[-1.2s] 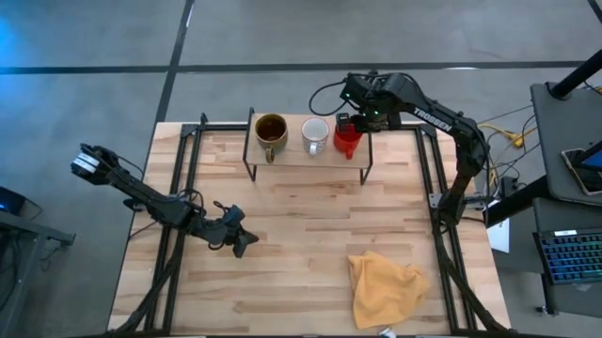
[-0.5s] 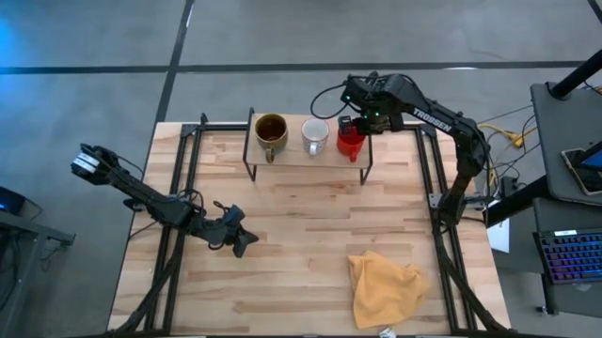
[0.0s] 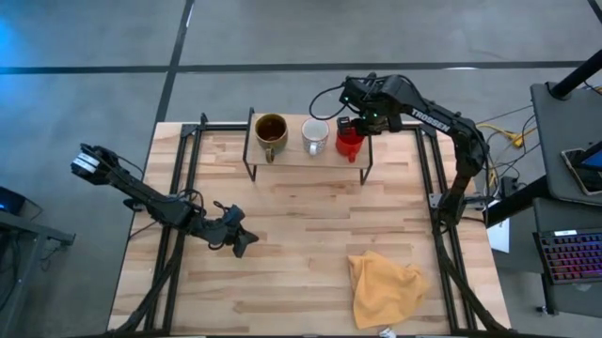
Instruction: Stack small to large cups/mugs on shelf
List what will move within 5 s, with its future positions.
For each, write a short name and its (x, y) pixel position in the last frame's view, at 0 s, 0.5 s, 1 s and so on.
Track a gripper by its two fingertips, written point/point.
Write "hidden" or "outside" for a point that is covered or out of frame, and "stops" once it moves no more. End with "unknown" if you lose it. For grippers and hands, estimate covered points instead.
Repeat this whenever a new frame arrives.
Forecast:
robot's left gripper: (259, 238)/(259, 238) (259, 238)/(259, 238) (258, 238)/(258, 238) (259, 238)/(259, 238) (260, 239)/(260, 239) (261, 241)/(261, 241) (273, 226)/(273, 226) (278, 188)/(278, 188) (233, 166)/(233, 166) (232, 179)/(232, 179) (236, 188)/(236, 188)
robot's right gripper: (361, 135)/(362, 135) (362, 134)/(363, 133) (363, 128)/(371, 127) (381, 110)/(388, 109) (362, 166)/(364, 159) (381, 190)/(383, 183) (421, 174)/(418, 166) (417, 174)/(415, 167) (416, 176)/(414, 169) (398, 175)/(399, 169) (382, 195)/(383, 189)

